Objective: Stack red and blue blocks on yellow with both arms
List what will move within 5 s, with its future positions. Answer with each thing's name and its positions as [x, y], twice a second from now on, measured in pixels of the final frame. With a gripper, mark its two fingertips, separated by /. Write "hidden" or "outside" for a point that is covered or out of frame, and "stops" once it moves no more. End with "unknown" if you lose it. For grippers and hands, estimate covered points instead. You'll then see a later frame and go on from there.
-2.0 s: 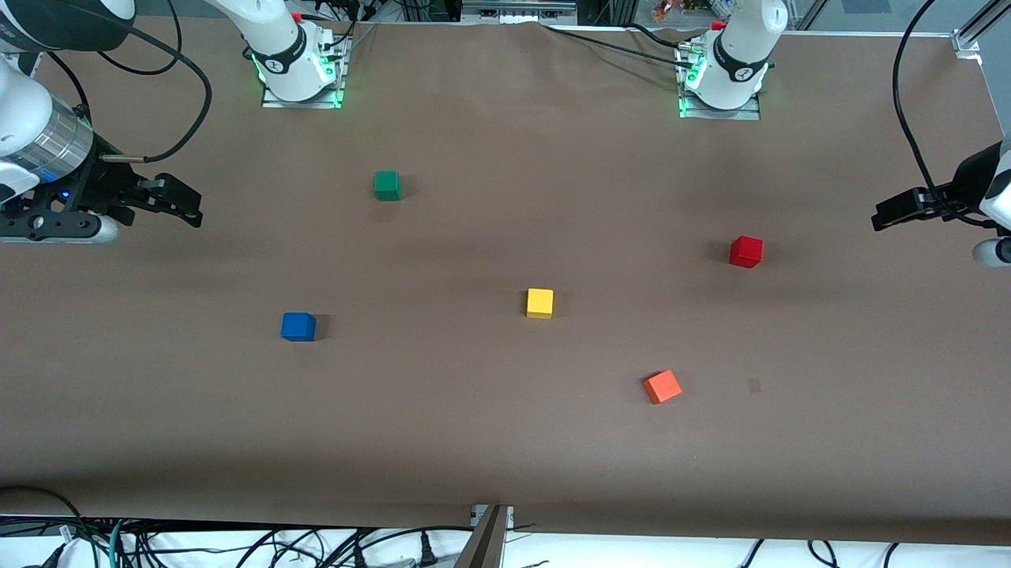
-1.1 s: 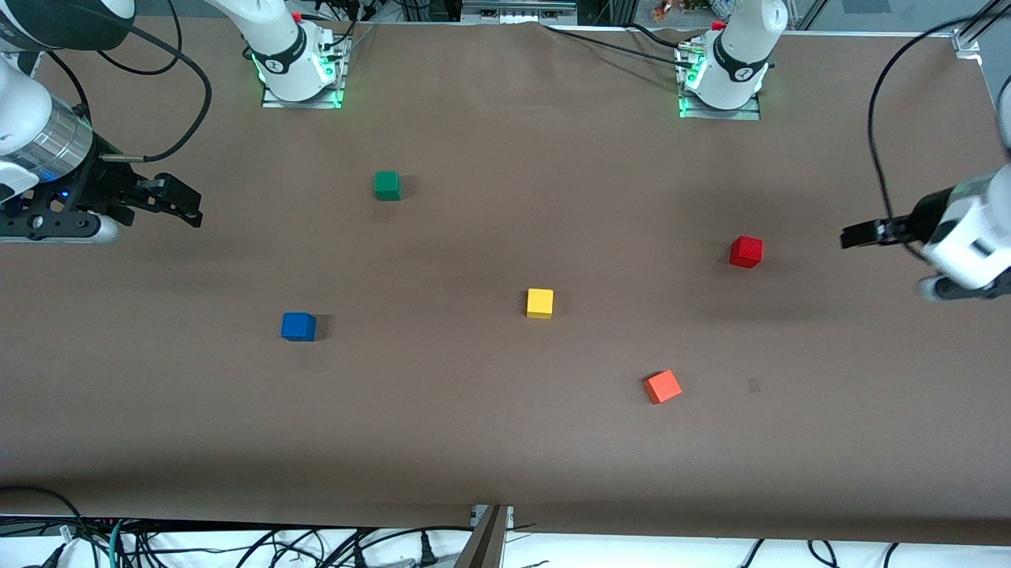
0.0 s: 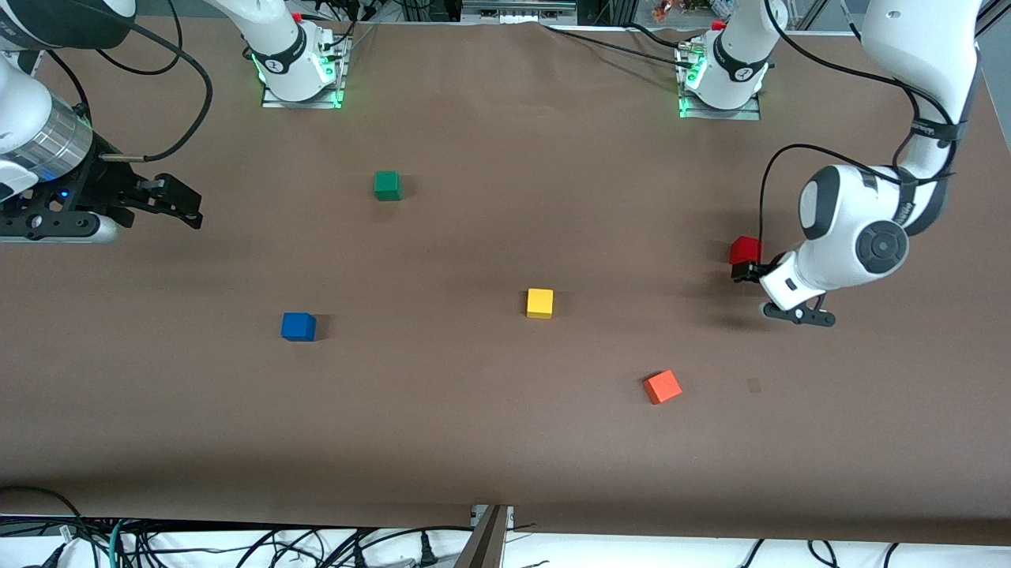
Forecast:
red block: [746, 251] [743, 251] [741, 251] [729, 260] [699, 285] [610, 300] hidden hidden hidden [539, 293] [539, 293]
robot's left gripper: [737, 278]/[779, 285] [734, 253]/[775, 261] [725, 242]/[764, 251] [730, 245]/[753, 252] [703, 278]/[729, 283] [583, 293]/[610, 293] [534, 290]/[559, 287] [521, 280]/[546, 279] [526, 286]/[551, 285] [522, 288]/[548, 288] [527, 308]/[572, 306]
robot's right gripper: [135, 223]/[197, 224] [143, 232]/[204, 233] [150, 238]/[210, 239] [153, 241]/[213, 243] [169, 251]/[227, 253] [224, 307]/[273, 310] [268, 338]/[311, 338] [275, 336]/[312, 334] [278, 329]/[312, 327] stops

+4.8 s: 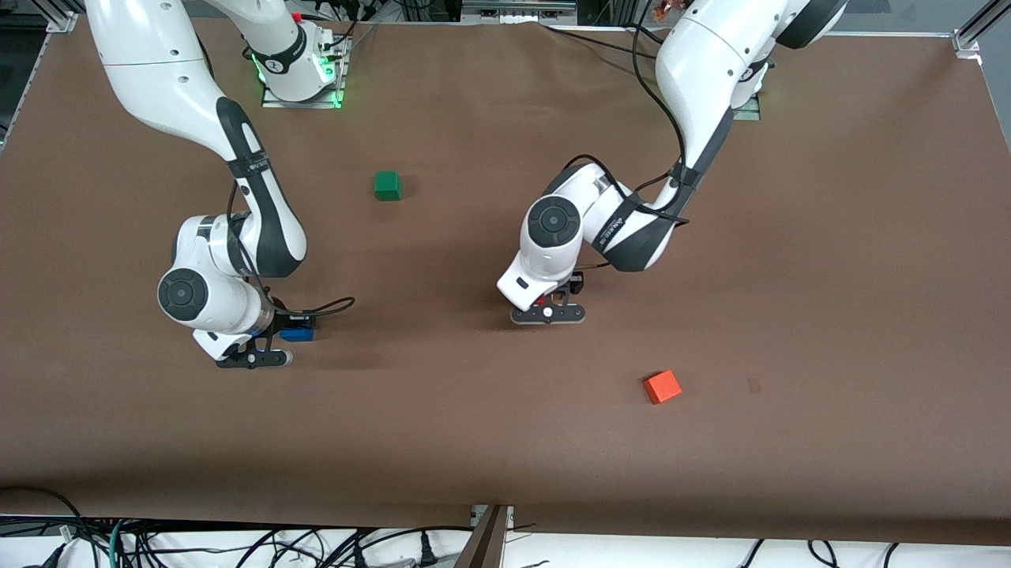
blue block: [299, 327] [300, 329] [356, 309] [426, 302] [496, 295] [536, 289] stops
robot's left gripper: [523, 295]/[557, 294] [571, 331]/[621, 324] [716, 352]/[774, 345] [877, 321]/[940, 318] [898, 254]/[963, 248] [884, 251]/[945, 244] stops
robot's right gripper: [283, 326]/[308, 325] [283, 329]/[308, 328] [338, 306]/[365, 307] [472, 268]/[500, 272] [518, 279]/[545, 281] stops

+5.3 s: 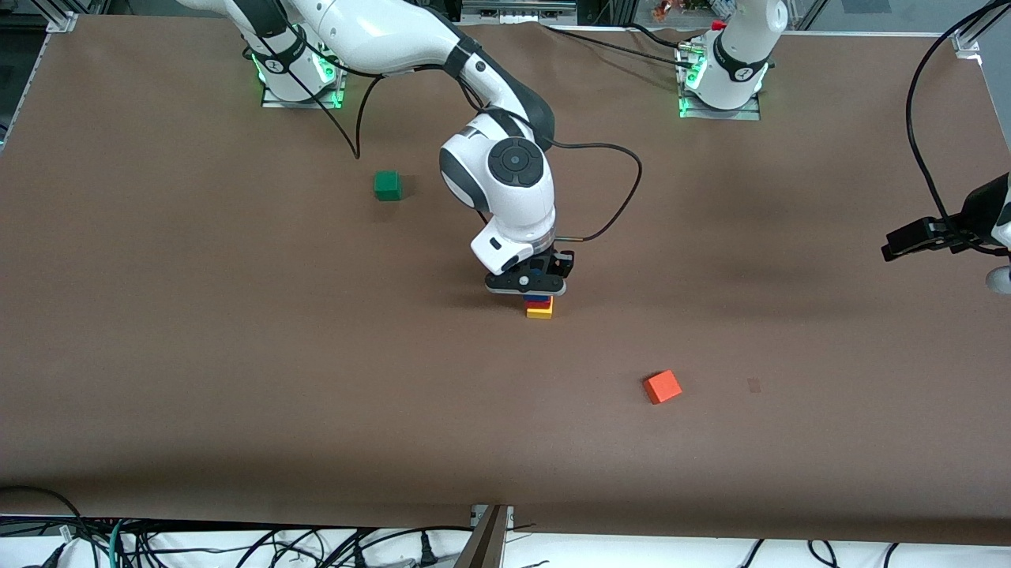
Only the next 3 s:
robot's right gripper: [523, 281]/[550, 282] [523, 282]/[551, 283] [513, 280]/[559, 283] [478, 291]/[527, 299] [385, 289]/[438, 299] [293, 267]/[349, 278] [222, 256]/[278, 264]

